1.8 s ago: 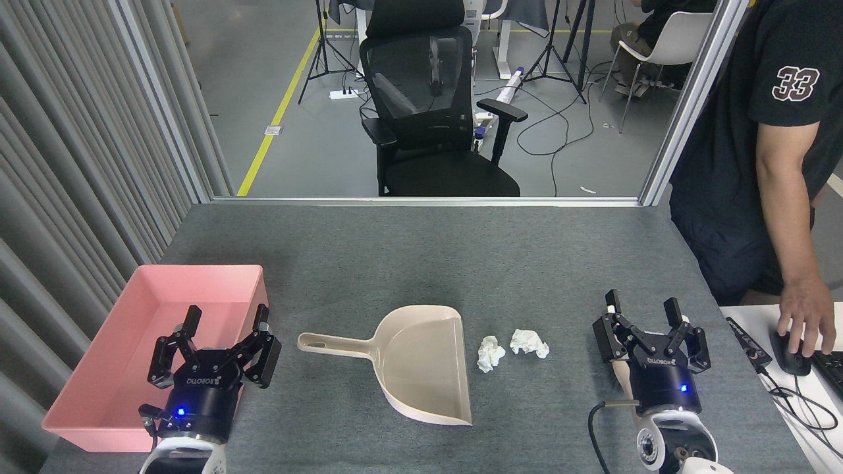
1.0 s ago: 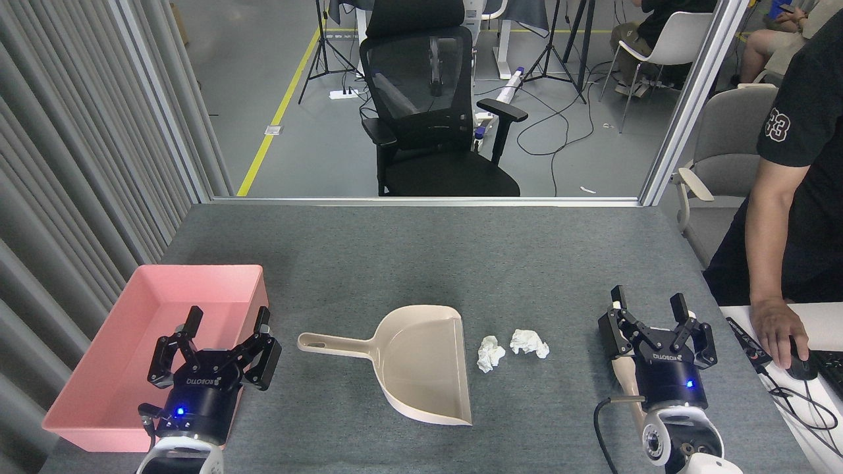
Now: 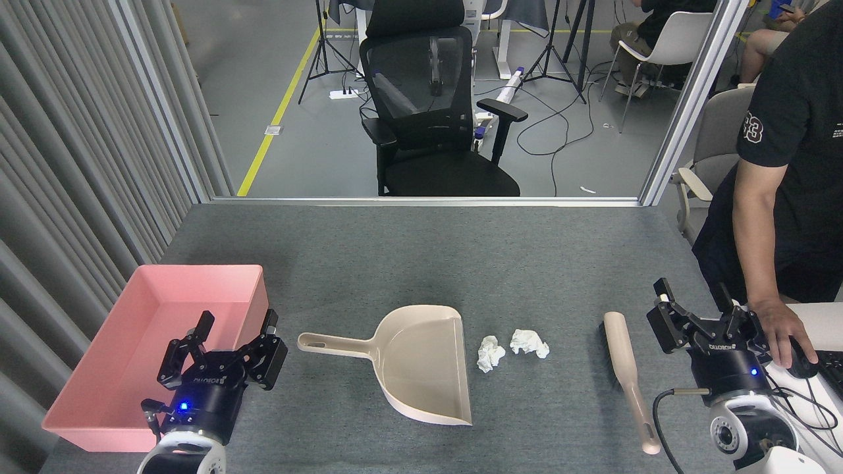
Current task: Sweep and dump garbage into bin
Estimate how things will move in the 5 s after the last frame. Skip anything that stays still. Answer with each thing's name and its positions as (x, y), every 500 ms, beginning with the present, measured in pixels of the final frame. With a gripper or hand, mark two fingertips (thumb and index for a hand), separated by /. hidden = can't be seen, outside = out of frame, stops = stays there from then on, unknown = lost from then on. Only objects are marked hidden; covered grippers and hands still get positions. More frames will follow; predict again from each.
hand on the left: (764, 345)/(786, 367) (733, 315)/(744, 331) (728, 312)/(737, 327) (745, 308)/(754, 322) (772, 298)/(785, 309) outside (817, 313)/(835, 320) (749, 295)/(760, 301) (724, 263)/(731, 272) (743, 251)/(748, 260) (750, 258)/(756, 267)
robot's left gripper: (209, 313)/(267, 309) (221, 298)/(277, 292) (272, 316)/(296, 292) (295, 341)/(304, 311) (299, 348)/(307, 317) stops
robot's right gripper: (721, 283)/(666, 279) (745, 306)/(687, 298) (763, 369)/(699, 358) (703, 402)/(640, 394) (699, 422)/(636, 414) (686, 426)/(628, 420) (679, 428)/(628, 423) (675, 424)/(635, 421) (669, 424)/(630, 421) (659, 426)/(627, 424) (652, 425)/(630, 424)

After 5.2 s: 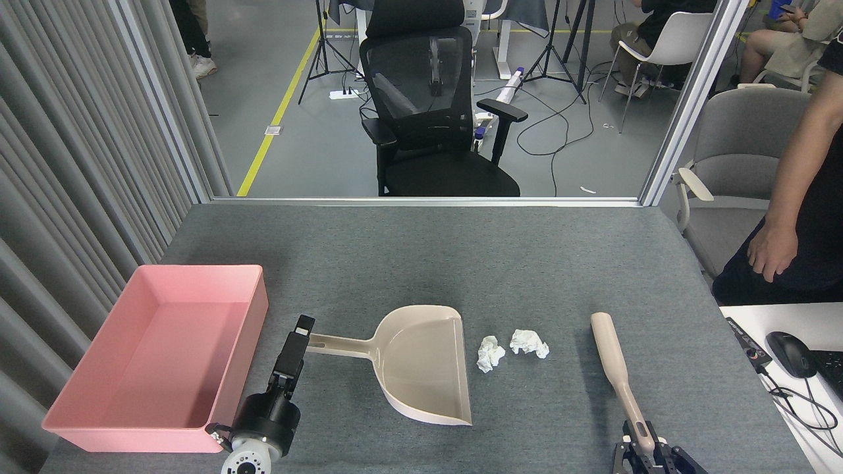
beige dustpan: (408, 359) (408, 359) (408, 359) (408, 359) (408, 359) (408, 359) (408, 359) (409, 358) (409, 359) (405, 358) (386, 334)
beige hand brush: (618, 375) (622, 373) (626, 371) (635, 374) (641, 374) (641, 373) (638, 369) (604, 367) (537, 368) (485, 346) (563, 355)
crumpled white paper ball: (490, 353) (490, 353) (490, 353) (490, 353) (490, 353) (490, 353) (490, 353) (485, 353) (474, 354) (415, 358) (370, 339)
crumpled white paper ball: (528, 344) (528, 344) (528, 344) (528, 344) (528, 344) (528, 344) (528, 344) (518, 343) (493, 343) (435, 346) (390, 324)
hand on the left: (750, 262)/(756, 271) (794, 290)/(803, 300) (822, 316)/(832, 328) outside (784, 290)/(794, 299) (760, 259)/(767, 267) (745, 222)/(750, 232) (727, 198)/(732, 209) outside outside outside
hand on the right: outside outside outside outside outside outside outside outside (668, 183)/(670, 192) (666, 180)/(670, 190) (684, 200)/(688, 208)
robot's left gripper: (298, 351)/(306, 320) (299, 364)/(308, 333) (304, 378)/(311, 348) (317, 366)/(325, 335) (326, 360)/(333, 333) (331, 348)/(335, 331) (329, 344)/(331, 335) (330, 337)/(332, 330) (333, 334)/(336, 327) (333, 337)/(336, 330) (303, 322)/(304, 314)
robot's right gripper: (645, 424)/(633, 424) (649, 423)/(641, 423) (653, 423)/(649, 423) (663, 424)/(659, 424) (668, 423)/(664, 423) (667, 423)/(664, 422) (665, 420)/(662, 420) (633, 412)/(631, 412) (568, 418)/(567, 418) (460, 398)/(460, 399) (621, 406)/(620, 406)

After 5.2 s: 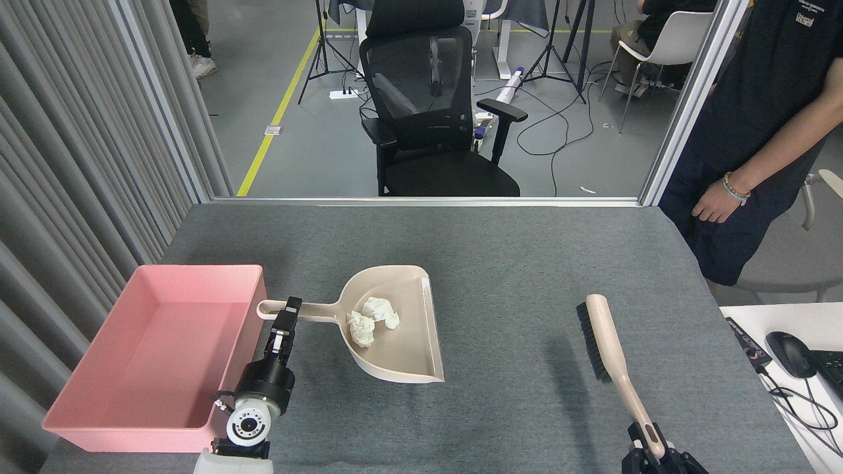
beige dustpan: (377, 321) (273, 285) (138, 295) (65, 305) (58, 284) (174, 252) (346, 325) (387, 356) (390, 363) stops
beige hand brush: (614, 366) (615, 377) (614, 376) (612, 376) (610, 376) (611, 370) (612, 366) (607, 369) (603, 373) (599, 386) (596, 395)
crumpled white paper ball: (361, 328) (259, 295) (122, 306) (110, 354) (169, 400) (191, 419) stops
crumpled white paper ball: (381, 311) (283, 276) (148, 285) (138, 316) (195, 335) (207, 328) stops
hand on the right: (694, 211)/(698, 219) (675, 201)/(680, 209) (649, 162)/(654, 169) (639, 143)/(644, 151) (637, 145)/(643, 153) (636, 144)/(641, 152) (637, 140)/(642, 148) (646, 140)/(651, 148) stops
robot's left gripper: (294, 308)/(296, 300) (197, 278)/(197, 270) (2, 293)/(1, 283) outside outside (77, 249)/(74, 240) (271, 311)/(272, 303) (313, 340)/(315, 330) (308, 363)/(315, 334) (302, 387)/(315, 358) (267, 397)/(290, 376)
robot's right gripper: (645, 425)/(644, 425) (650, 438)/(649, 438) (648, 434)/(647, 434) (647, 433)/(646, 433) (644, 436)/(643, 436) (646, 429)/(645, 429) (647, 426)/(646, 426) (642, 429)/(641, 429) (639, 431)/(636, 431) (658, 435)/(622, 436) (681, 428)/(625, 427)

